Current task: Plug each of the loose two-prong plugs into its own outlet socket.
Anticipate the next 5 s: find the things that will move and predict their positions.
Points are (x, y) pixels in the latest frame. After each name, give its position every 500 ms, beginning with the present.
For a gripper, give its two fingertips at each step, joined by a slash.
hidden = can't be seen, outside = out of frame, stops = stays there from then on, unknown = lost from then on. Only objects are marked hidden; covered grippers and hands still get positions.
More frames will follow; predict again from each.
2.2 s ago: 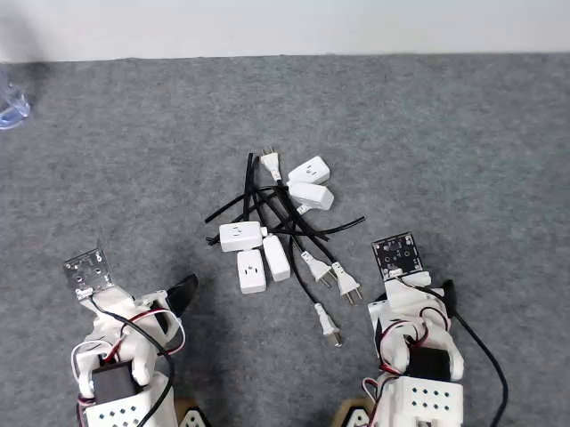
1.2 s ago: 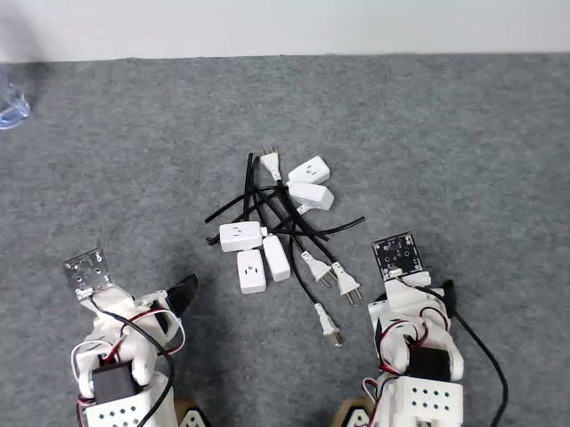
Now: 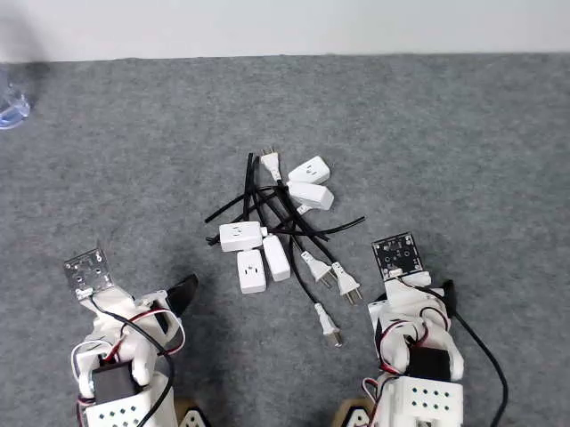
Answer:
left gripper: (134, 297)/(195, 274) (134, 297)/(195, 274) (134, 297)/(195, 274) (134, 297)/(195, 274) (134, 297)/(195, 274) (136, 246)/(203, 234) (115, 245)/(185, 237) (134, 252)/(199, 248) (166, 238)/(212, 251) (198, 225)/(225, 253) (230, 212)/(238, 255)
right gripper: (384, 295)/(450, 280) (384, 295)/(450, 280) (384, 295)/(450, 280) (384, 295)/(450, 280) (384, 295)/(450, 280) (394, 243)/(465, 232) (357, 221)/(426, 199) (351, 225)/(417, 203) stops

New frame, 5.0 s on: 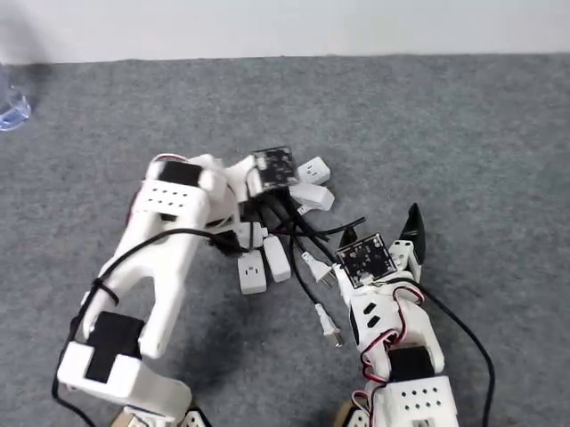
white outlet socket with black cord: (264, 233) (262, 224) (261, 215) (260, 207) (258, 204) (256, 199) (257, 195) (227, 202) (150, 223) (73, 245) (24, 259)
white outlet socket with black cord: (289, 185) (290, 184) (292, 183) (293, 182) (293, 182) (293, 182) (288, 186) (263, 195) (223, 207) (183, 220) (159, 227)
white outlet socket with black cord: (249, 249) (251, 235) (253, 222) (254, 211) (254, 214) (254, 215) (256, 222) (251, 238) (236, 247) (221, 257) (212, 262)
white outlet socket with black cord: (290, 195) (292, 194) (294, 194) (295, 194) (295, 193) (296, 193) (297, 197) (296, 203) (292, 206) (287, 209) (285, 211)
white outlet socket with black cord: (270, 237) (271, 236) (273, 236) (274, 236) (274, 236) (274, 236) (275, 237) (274, 240) (269, 242) (265, 244) (262, 246)
white two-prong plug with black cord: (284, 188) (286, 187) (288, 187) (289, 187) (289, 187) (290, 186) (286, 188) (277, 192) (271, 197) (265, 201) (262, 204)
white two-prong plug with black cord: (299, 245) (299, 244) (299, 243) (298, 242) (298, 242) (298, 242) (298, 242) (296, 243) (292, 245) (287, 246) (285, 246)
white two-prong plug with black cord: (289, 219) (291, 217) (294, 214) (297, 212) (297, 211) (296, 210) (296, 212) (296, 216) (294, 217) stops
left gripper: (230, 212)/(238, 255) (233, 206)/(237, 246) (236, 201)/(237, 237) (238, 196)/(236, 228) (236, 192)/(235, 223) (235, 187)/(234, 217) (234, 182)/(231, 211) (201, 192)/(203, 220) (125, 222)/(135, 248) (49, 252)/(67, 275) (3, 272)/(23, 294)

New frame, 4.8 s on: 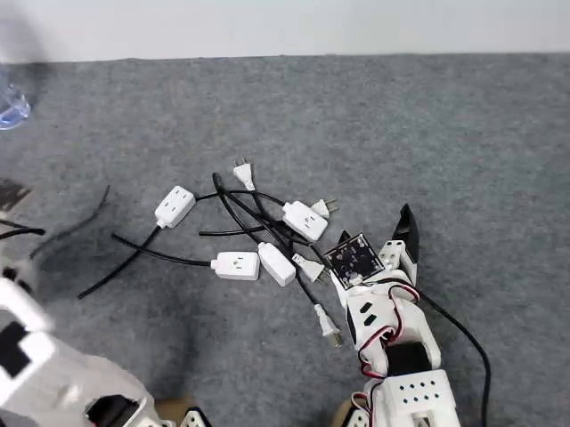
white outlet socket with black cord: (27, 258) (20, 260) (13, 262) stops
white outlet socket with black cord: (159, 227) (159, 227) (159, 227) (159, 227) (159, 227) (159, 227) (160, 226) (126, 224) (69, 221) (17, 249) hidden
left gripper: (4, 270)/(27, 292) (2, 274)/(17, 298) (1, 279)/(8, 304) (0, 256)/(8, 277) (62, 204)/(83, 224) (147, 180)/(180, 201) (164, 191)/(193, 206) (129, 196)/(155, 210) (68, 196)/(95, 210) (18, 231)/(44, 249) (0, 254)/(14, 269)

